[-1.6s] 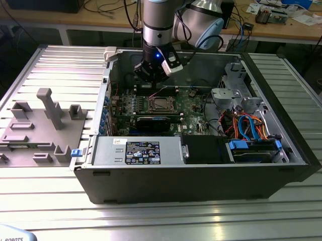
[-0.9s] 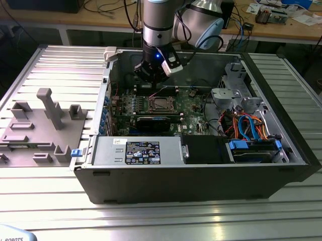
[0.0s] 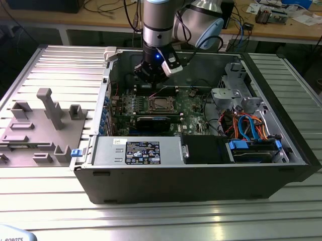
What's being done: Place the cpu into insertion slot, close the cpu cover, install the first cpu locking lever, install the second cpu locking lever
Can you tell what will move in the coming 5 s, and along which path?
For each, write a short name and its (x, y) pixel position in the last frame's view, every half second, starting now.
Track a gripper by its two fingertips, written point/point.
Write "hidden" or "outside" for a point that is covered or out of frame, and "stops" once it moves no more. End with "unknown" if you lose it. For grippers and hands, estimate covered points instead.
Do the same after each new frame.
gripper: (154, 90)/(153, 90) (153, 91)/(153, 91) (153, 91)/(153, 91) (153, 92)/(153, 92) (153, 92)/(153, 92) (153, 93)/(153, 93) (153, 92)/(153, 92) (158, 94)/(158, 94) (163, 96)/(162, 96) stops

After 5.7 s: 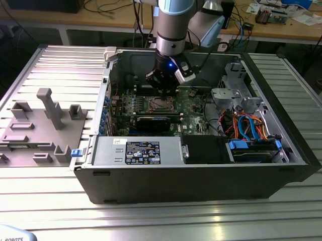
gripper: (164, 97)/(163, 98) (164, 102)/(164, 102) (164, 102)/(164, 102) (165, 99)/(164, 99) (165, 97)/(165, 97) (165, 96)/(165, 96) (165, 96)/(165, 96) (165, 96)/(165, 96) (166, 100)/(165, 100) (166, 104)/(165, 104) (161, 104)/(160, 104)

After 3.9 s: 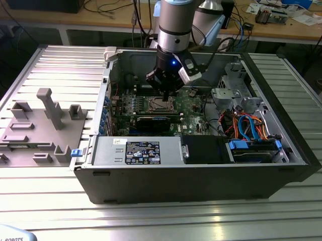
gripper: (165, 99)/(165, 99) (166, 103)/(166, 103) (161, 104)/(161, 104) (157, 105)/(157, 105) (152, 108)/(152, 108) (151, 109)/(151, 109) (149, 110)/(149, 110) stops

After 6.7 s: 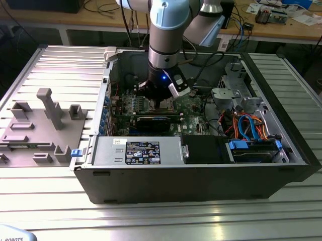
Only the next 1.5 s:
gripper: (158, 105)/(157, 105) (162, 103)/(162, 103) (163, 98)/(162, 98) (163, 96)/(163, 96)

